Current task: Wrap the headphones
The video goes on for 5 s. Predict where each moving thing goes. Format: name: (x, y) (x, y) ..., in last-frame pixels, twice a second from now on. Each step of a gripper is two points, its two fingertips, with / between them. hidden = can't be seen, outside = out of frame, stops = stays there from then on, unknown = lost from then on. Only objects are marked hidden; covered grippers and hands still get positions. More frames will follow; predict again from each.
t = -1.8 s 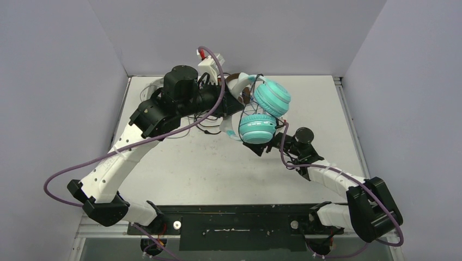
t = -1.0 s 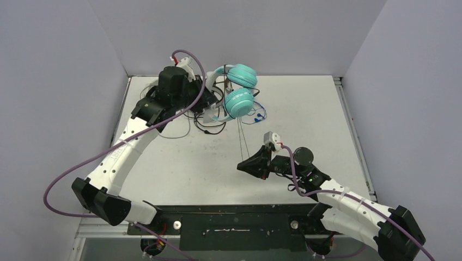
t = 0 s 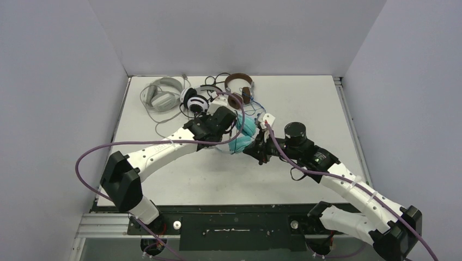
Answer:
teal cat-ear headphones: (241, 134) (244, 150) (248, 164) (249, 163) (250, 148) (253, 131) (252, 124) (252, 116) (251, 106) (252, 97) (253, 93)
robot's left gripper: (207, 128)/(209, 128) (219, 139)/(221, 140) (226, 151)/(228, 152) (228, 154)/(230, 155) (226, 140)/(228, 141) (222, 124)/(225, 125) (220, 116)/(223, 117) (221, 113)/(224, 113) (220, 102)/(223, 102) (220, 95)/(223, 95) (222, 91)/(225, 91)
robot's right gripper: (243, 150)/(244, 149) (247, 149)/(248, 148) (252, 146)/(253, 145) (259, 145)/(263, 143) (271, 148)/(279, 144) (268, 148)/(282, 136) (268, 145)/(284, 128) (276, 148)/(293, 128) (265, 154)/(280, 139) (245, 152)/(257, 136) (237, 133)/(251, 120)

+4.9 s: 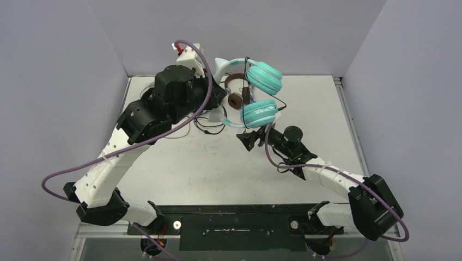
teal cat-ear headphones: (253, 94) (247, 90) (240, 87) (237, 106) (247, 141) (255, 160) (260, 162) (271, 159) (285, 154) (288, 153) (291, 152)
robot's left gripper: (222, 91)/(225, 91) (222, 90)/(225, 89) (210, 83)/(213, 82) (208, 110)/(211, 110) (220, 135)/(222, 136) (229, 156)/(232, 156) (235, 157)/(238, 157) (246, 155)/(248, 156) (265, 143)/(276, 145) (232, 130)/(247, 130) (198, 137)/(211, 134)
robot's right gripper: (237, 134)/(251, 120) (237, 129)/(238, 128) (232, 158)/(232, 156) (231, 149)/(232, 147) (244, 136)/(246, 135) (247, 146)/(253, 142) (255, 145)/(266, 139) (272, 143)/(290, 139) (284, 140)/(306, 139) (273, 148)/(286, 147) (257, 156)/(259, 156)

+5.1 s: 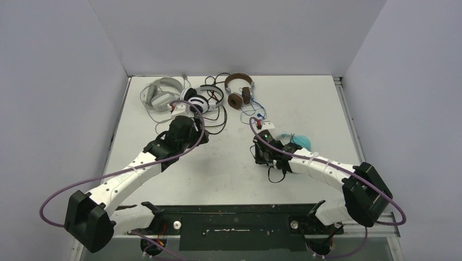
teal cat-ear headphones: (292, 151) (301, 152) (324, 151) stops
brown headphones with blue cable: (239, 91) (239, 91) (239, 91) (239, 91) (239, 91) (239, 91) (239, 91) (244, 106) (254, 147) (255, 162) (254, 162)
robot's left gripper: (194, 137)/(207, 133) (192, 135)/(204, 132) (193, 137)/(209, 132) (183, 141)/(202, 133) (198, 119)/(216, 112) (221, 100)/(236, 94) (233, 83)/(244, 79) (238, 99)/(247, 96) (262, 157)/(275, 156) (224, 143)/(245, 140) (216, 163)/(236, 164)
robot's right gripper: (256, 157)/(257, 157) (273, 149)/(275, 149) (291, 131)/(296, 132) (277, 129)/(298, 132) (278, 126)/(299, 129) (270, 129)/(290, 130) (270, 126)/(290, 127) (271, 126)/(291, 127) (274, 129)/(295, 131) (270, 135)/(290, 136) (270, 139)/(290, 140)

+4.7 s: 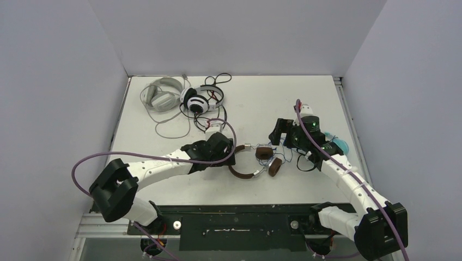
brown headphones with blue cable: (255, 162) (254, 162) (246, 153) (228, 129) (229, 116) (217, 89) (176, 78) (182, 81) (187, 68) (181, 50) (176, 32)
robot's left gripper: (212, 160)/(233, 159) (221, 164)/(238, 165) (220, 158)/(223, 158) (194, 124)/(196, 124) (192, 102)/(194, 102) (190, 84)/(192, 83) (136, 80)/(138, 79) (140, 80)/(142, 80) (143, 71)/(146, 70) (136, 47)/(138, 46) (133, 27)/(135, 26)
robot's right gripper: (270, 137)/(289, 137) (270, 140)/(290, 140) (273, 141)/(293, 140) (266, 140)/(285, 136) (256, 143)/(269, 132) (259, 137)/(272, 134) (298, 131)/(314, 140) (257, 141)/(272, 136) (231, 158)/(244, 145) (220, 148)/(232, 136) (222, 135)/(236, 124)

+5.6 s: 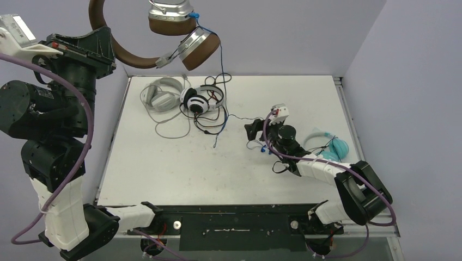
brown headphones with blue cable: (157, 26) (163, 37) (164, 40) (155, 48) (106, 60) (105, 71) (157, 80) (185, 78) (174, 79) (191, 87) (207, 109)
robot's left gripper: (101, 27)/(103, 25) (107, 35)/(109, 34) (109, 37)/(111, 35) (100, 50)/(103, 49) (55, 71)/(57, 69) (56, 84)/(58, 82) (164, 90)/(167, 90) (136, 78)/(139, 77) (126, 81)/(129, 80) (146, 86)/(148, 85) (187, 110)/(189, 110)
robot's right gripper: (246, 125)/(265, 121) (246, 127)/(264, 120) (223, 139)/(232, 125) (272, 110)/(273, 110) (316, 125)/(317, 126) (310, 120)/(312, 120) (339, 20)/(341, 21) (258, 81)/(260, 81) (294, 27)/(296, 27) (258, 119)/(271, 116) (266, 140)/(288, 138)

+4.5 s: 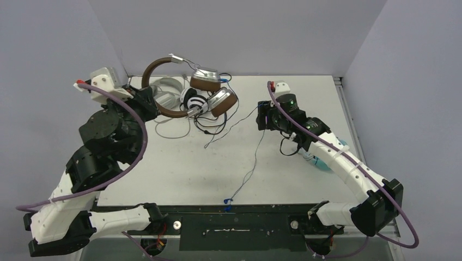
brown headphones with blue cable: (192, 87) (208, 111) (213, 127) (214, 140) (216, 151) (220, 151) (221, 153) (221, 155) (222, 156) (217, 143) (220, 134)
robot's left gripper: (148, 87)/(150, 86) (186, 111)/(188, 111) (188, 147)/(189, 146) (188, 157)/(190, 156) (192, 157)/(193, 156) (197, 156)/(198, 155) (194, 156)/(201, 152) (189, 161)/(205, 156) (200, 159)/(202, 159) (193, 147)/(194, 146) (183, 129)/(184, 129)
robot's right gripper: (258, 120)/(272, 117) (267, 141)/(289, 140) (268, 140)/(290, 141) (245, 148)/(263, 146) (232, 145)/(245, 150) (227, 144)/(238, 150) (227, 149)/(236, 153) (227, 151)/(236, 155) (226, 154)/(235, 156) (230, 149)/(245, 147) (250, 142)/(267, 133)

